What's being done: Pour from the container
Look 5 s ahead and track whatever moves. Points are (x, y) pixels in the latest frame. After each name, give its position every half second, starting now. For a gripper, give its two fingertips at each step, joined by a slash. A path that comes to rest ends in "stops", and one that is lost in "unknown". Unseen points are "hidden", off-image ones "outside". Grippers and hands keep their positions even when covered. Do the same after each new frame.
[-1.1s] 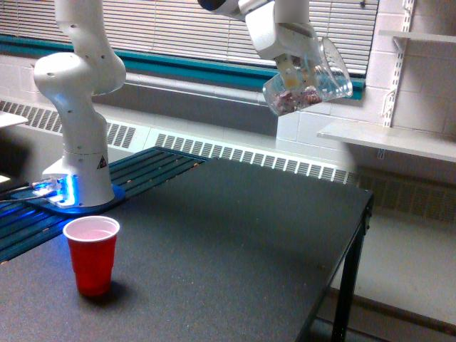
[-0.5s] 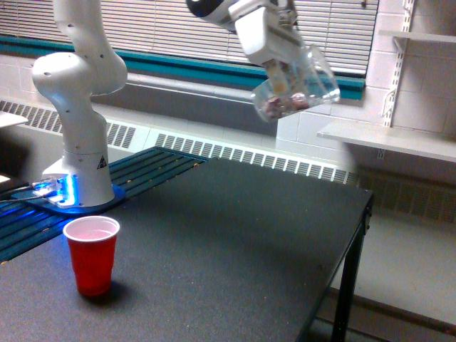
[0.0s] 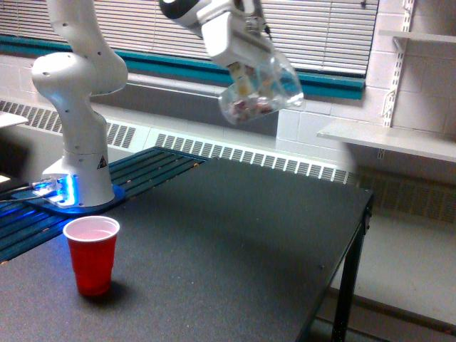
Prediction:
clear plastic container: (261, 90) (227, 108) (189, 129) (151, 147) (129, 157) (111, 164) (93, 172) (92, 179) (98, 186) (100, 188) (95, 188)
red and white wrapped candies: (250, 108) (216, 124) (177, 143) (140, 156) (119, 164) (101, 170) (84, 176) (83, 180) (89, 186) (92, 192) (88, 193)
gripper: (259, 102)/(261, 102) (222, 118)/(225, 119) (186, 144)/(189, 145) (146, 162)/(150, 162) (122, 158)/(126, 159) (104, 169)/(108, 170) (87, 175)/(92, 176) (82, 174)/(86, 175) (93, 186)/(97, 187) (96, 188)/(99, 190) (90, 187)/(94, 188)

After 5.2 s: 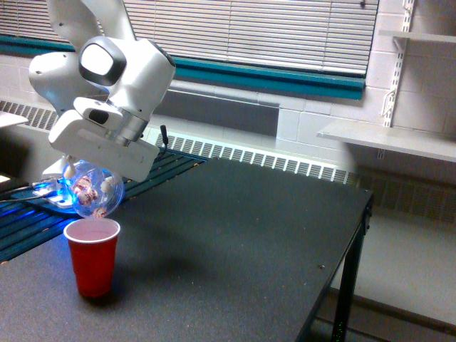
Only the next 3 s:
red and white wrapped candies: (86, 193) (81, 190) (77, 188) (76, 189) hidden hidden hidden
gripper: (88, 187)/(92, 188) (84, 183)/(88, 184) (79, 180)/(82, 181) (80, 183)/(83, 184) (82, 188)/(86, 190) (84, 188)/(87, 189) (86, 190)/(90, 191)

